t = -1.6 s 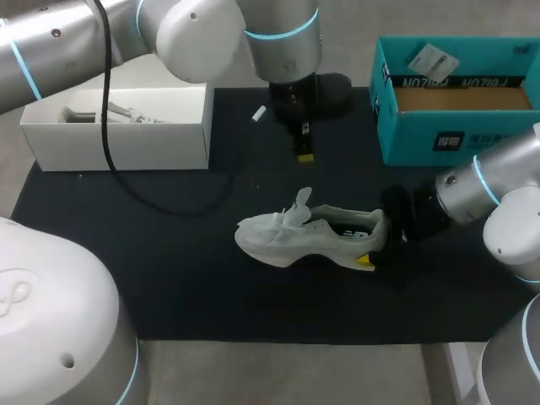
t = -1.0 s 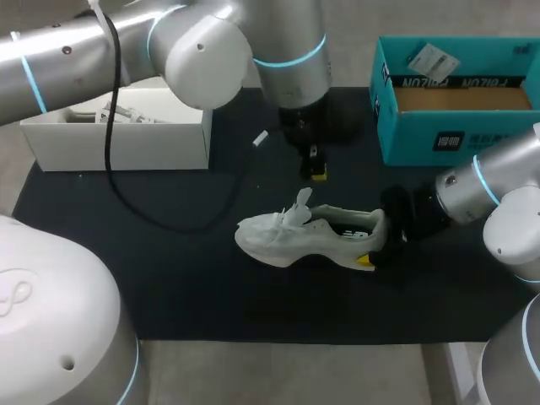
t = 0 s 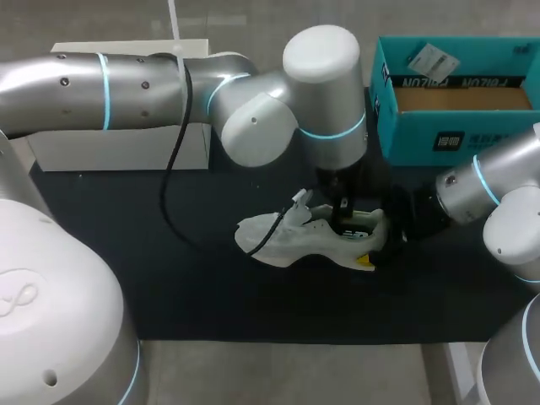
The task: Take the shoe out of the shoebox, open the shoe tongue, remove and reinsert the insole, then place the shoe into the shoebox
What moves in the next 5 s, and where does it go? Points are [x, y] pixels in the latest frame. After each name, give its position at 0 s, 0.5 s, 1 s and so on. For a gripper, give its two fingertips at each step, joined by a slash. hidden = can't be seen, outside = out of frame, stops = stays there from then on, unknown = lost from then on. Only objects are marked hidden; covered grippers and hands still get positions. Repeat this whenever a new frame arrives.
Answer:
black and blue insole: [314, 238] [314, 238] [314, 238] [314, 239] [314, 240] [314, 240] [314, 238] [314, 236] [314, 234] [316, 228] [326, 214]
robot's left gripper: [348, 220]/[348, 220] [343, 229]/[343, 229] [332, 244]/[332, 244] [327, 248]/[325, 255] [325, 243]/[322, 257] [325, 237]/[323, 256] [322, 240]/[322, 245] [322, 243]/[322, 244] [320, 237]/[320, 237] [315, 223]/[315, 224] [315, 210]/[315, 210]

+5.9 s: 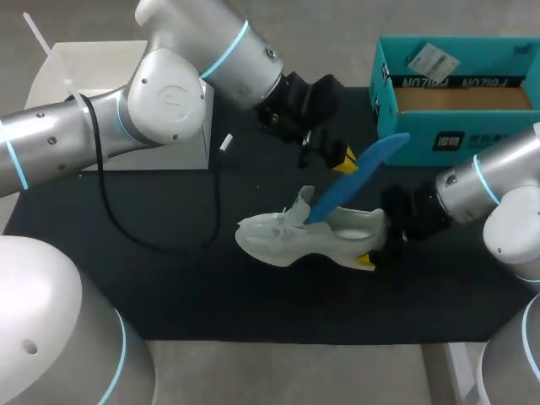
black and blue insole: [351, 183] [359, 147] [363, 145] [371, 154] [376, 168] [361, 181] [331, 186] [329, 183] stops
robot's left gripper: [354, 170]/[354, 171] [354, 142]/[354, 142] [358, 140]/[358, 140] [360, 150]/[359, 150] [371, 163]/[371, 163] [351, 180]/[351, 180] [318, 182]/[318, 182] [315, 178]/[315, 178] stops

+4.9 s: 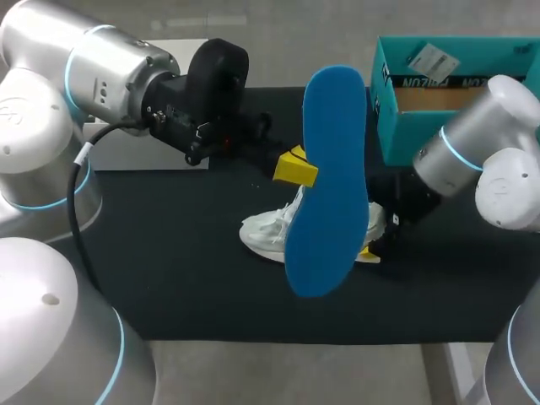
robot's right gripper: [365, 257]/[367, 228] [368, 264]/[368, 231] [376, 268]/[376, 233] [369, 261]/[367, 227] [371, 259]/[367, 225] [374, 256]/[370, 224] [373, 248]/[374, 217] [382, 245]/[385, 214] [388, 240]/[391, 209] [394, 234]/[396, 202] [394, 233]/[396, 200]

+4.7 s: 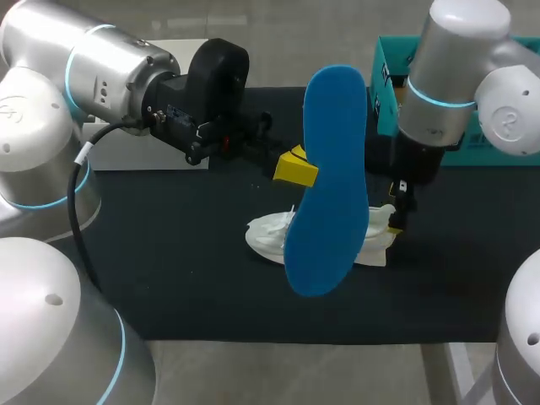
white sneaker: [321, 235] [321, 235] [321, 235] [321, 235] [321, 235] [321, 235] [321, 235] [321, 236] [321, 224] [321, 213] [321, 201]
robot's right gripper: [394, 233]/[396, 200] [394, 233]/[396, 200] [395, 233]/[396, 200] [394, 233]/[396, 200] [379, 220]/[382, 186] [347, 218]/[350, 187] [340, 228]/[339, 212] [342, 220]/[342, 218] [343, 200]/[344, 199] [328, 196]/[330, 195] [333, 201]/[335, 201]

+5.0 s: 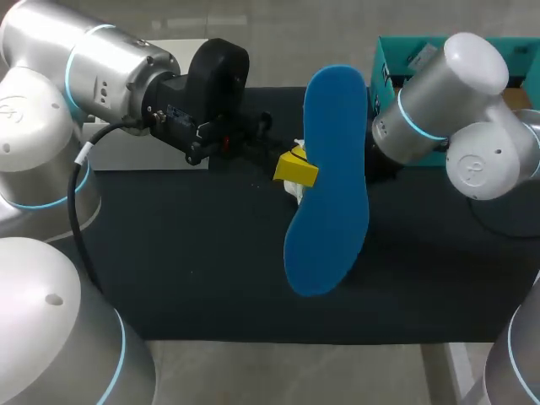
robot's right gripper: [333, 201]/[335, 201] [336, 204]/[338, 204] [342, 208]/[344, 208] [336, 200]/[338, 201] [335, 210]/[337, 211] [324, 191]/[349, 195] [337, 186]/[364, 190] [336, 144]/[358, 163] [377, 66]/[377, 107] [389, 70]/[375, 118] [380, 79]/[381, 119]

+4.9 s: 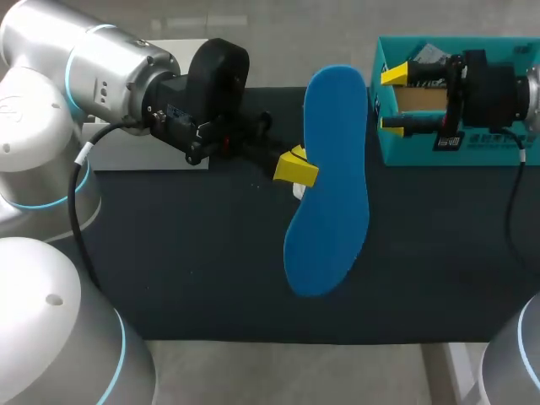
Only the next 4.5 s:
black and blue insole: [329, 181] [324, 171] [320, 152] [317, 144] [313, 149] [329, 135] [347, 136] [349, 132] [343, 145] [337, 151]
robot's left gripper: [316, 177]/[316, 177] [315, 181]/[315, 181] [303, 150]/[303, 150] [301, 153]/[301, 153] [296, 147]/[296, 147] [316, 139]/[316, 139] [336, 138]/[336, 138] [341, 131]/[336, 138] [345, 100]/[306, 131] [348, 70]/[293, 95]
robot's right gripper: [380, 82]/[380, 122] [379, 77]/[380, 118] [379, 77]/[380, 118] [379, 77]/[380, 118] [379, 76]/[380, 117] [365, 80]/[365, 120] [356, 93]/[357, 111] [353, 104]/[353, 107] [346, 117]/[346, 119] [338, 123]/[338, 126]

